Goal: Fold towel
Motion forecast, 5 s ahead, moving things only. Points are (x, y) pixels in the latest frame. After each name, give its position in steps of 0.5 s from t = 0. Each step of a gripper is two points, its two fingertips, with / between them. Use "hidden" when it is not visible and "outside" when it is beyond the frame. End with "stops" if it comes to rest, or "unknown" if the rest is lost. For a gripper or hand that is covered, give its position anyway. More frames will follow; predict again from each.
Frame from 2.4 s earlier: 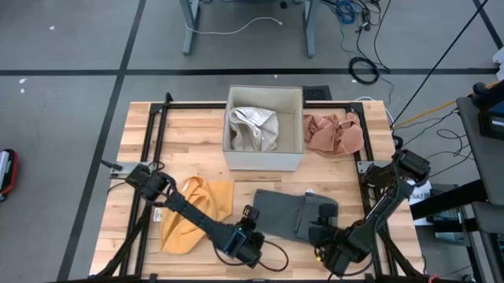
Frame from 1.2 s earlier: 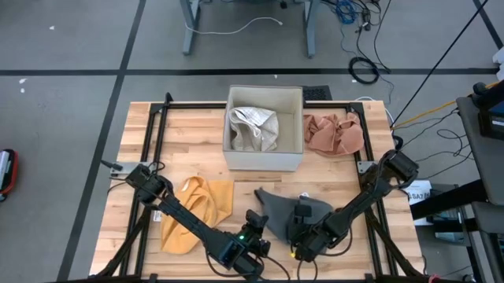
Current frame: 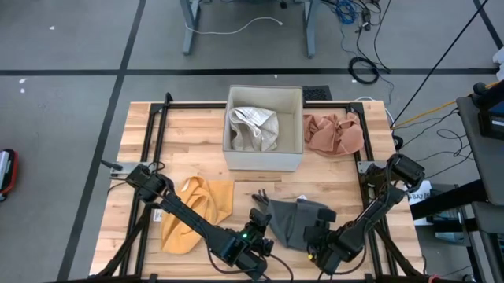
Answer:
robot's left gripper: (272, 216)/(272, 216) (286, 232)/(286, 232) (291, 225)/(291, 225) (292, 227)/(292, 227) (299, 235)/(299, 235) (299, 236)/(299, 237) (299, 240)/(295, 245) (304, 233)/(297, 243) (292, 222)/(286, 233) stops
robot's right gripper: (310, 236)/(311, 228) (295, 233)/(296, 226) (296, 238)/(296, 230) (310, 238)/(312, 230) (304, 240)/(305, 232) (304, 240)/(305, 232) (304, 240)/(305, 233) (305, 241)/(306, 233) (312, 246)/(312, 237) (303, 247)/(302, 239) (304, 251)/(303, 243)

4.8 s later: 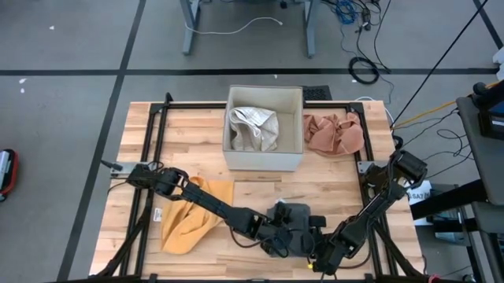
dark gray towel: (288, 230) (290, 230) (291, 231) (300, 233) (315, 235) (329, 225) stops
robot's left gripper: (292, 222)/(287, 233) (291, 223)/(286, 234) (277, 213)/(272, 225) (272, 212)/(267, 224) (269, 211)/(265, 223) (269, 211)/(264, 223) (280, 206)/(276, 219) (249, 177)/(247, 191) (230, 189)/(231, 203) (230, 182)/(232, 194) (228, 183)/(230, 190)
robot's right gripper: (305, 250)/(305, 242) (294, 242)/(293, 234) (285, 234)/(284, 226) (291, 231)/(289, 224) (313, 236)/(311, 228) (334, 225)/(333, 218) (311, 237)/(308, 229) (299, 240)/(296, 232) (296, 236)/(292, 228) (293, 234)/(290, 226) (289, 234)/(286, 226)

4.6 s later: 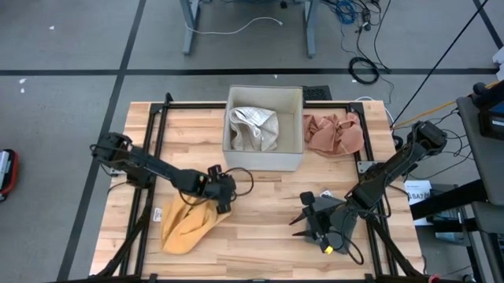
yellow-orange towel: (194, 212) (194, 214) (208, 217) (225, 221) (242, 225) (245, 225) (244, 225) (259, 225) (286, 224) (275, 223) (269, 221)
robot's left gripper: (231, 183)/(233, 195) (230, 185)/(231, 191) (252, 220)/(252, 220) (249, 213)/(249, 214) (246, 212)/(246, 212) (246, 210)/(246, 210) (245, 207)/(245, 207) (244, 201)/(244, 201) (229, 198)/(229, 198) (223, 197)/(223, 197) (221, 197)/(221, 197)
robot's right gripper: (293, 234)/(290, 225) (288, 235)/(286, 226) (282, 231)/(280, 222) (275, 246)/(272, 237) (271, 240)/(268, 231) (269, 241)/(265, 231) (262, 244)/(260, 238) (267, 242)/(267, 242) (321, 218)/(321, 218) (308, 224)/(307, 222) (304, 220)/(302, 213)

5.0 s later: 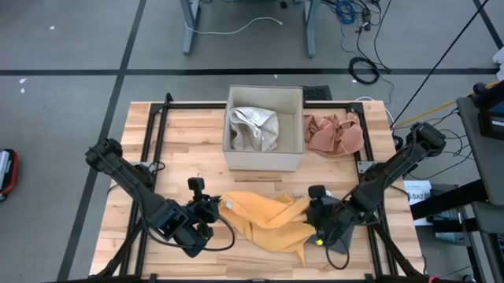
yellow-orange towel: (269, 221) (269, 221) (269, 221) (269, 221) (270, 221) (277, 224) (271, 223) (263, 221) (256, 219) stops
robot's left gripper: (221, 197)/(221, 197) (222, 201)/(222, 201) (223, 202)/(223, 202) (223, 202)/(223, 202) (226, 200)/(226, 201) (206, 206)/(206, 206) (185, 233)/(185, 233) (178, 238)/(178, 239) (207, 187)/(207, 187) (214, 170)/(214, 170) (214, 170)/(215, 173)
robot's right gripper: (304, 220)/(302, 213) (306, 214)/(305, 207) (305, 205)/(305, 198) (302, 202)/(302, 201) (299, 212)/(299, 212) (339, 222)/(339, 222) (363, 217)/(363, 217) (357, 208)/(357, 208) (329, 169)/(329, 169) (322, 168)/(322, 168) (314, 177)/(314, 175)

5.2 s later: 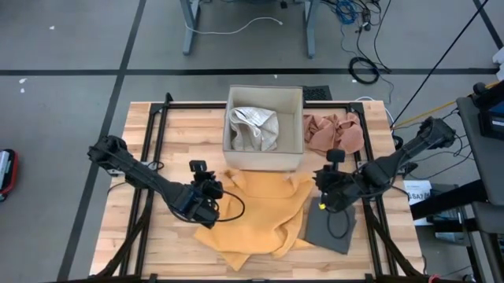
yellow-orange towel: (255, 217) (255, 215) (255, 215) (255, 215) (255, 215) (256, 215) (257, 215) (260, 220) (264, 224) (268, 224) (263, 218)
robot's left gripper: (214, 171)/(215, 175) (232, 216)/(231, 223) (229, 257)/(227, 265) (235, 268)/(232, 276) (236, 263)/(234, 270) (238, 257)/(237, 260) (239, 264)/(239, 264) (216, 264)/(216, 264) (204, 240)/(204, 240) (202, 226)/(202, 226) (203, 219)/(203, 219)
robot's right gripper: (314, 176)/(314, 172) (308, 226)/(305, 217) (311, 259)/(307, 251) (311, 256)/(308, 249) (306, 251)/(304, 244) (304, 248)/(304, 247) (302, 251)/(302, 251) (318, 264)/(318, 264) (333, 262)/(333, 262) (341, 271)/(341, 271) (326, 243)/(326, 243)

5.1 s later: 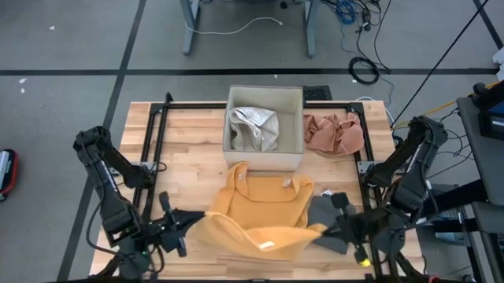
robot's left gripper: (205, 214)/(205, 214) (211, 200)/(211, 200) (219, 190)/(219, 192) (227, 211)/(227, 219) (238, 222)/(237, 229) (241, 220)/(241, 227) (243, 220)/(243, 228) (243, 221)/(242, 228) (234, 215)/(234, 222) (234, 213)/(234, 220) (235, 211)/(235, 218)
robot's right gripper: (321, 234)/(321, 234) (314, 202)/(314, 202) (312, 198)/(312, 195) (318, 211)/(318, 198) (317, 241)/(315, 232) (309, 242)/(308, 233) (303, 244)/(301, 234) (294, 231)/(293, 222) (295, 238)/(295, 238) (309, 249)/(308, 249) (318, 260)/(316, 255)

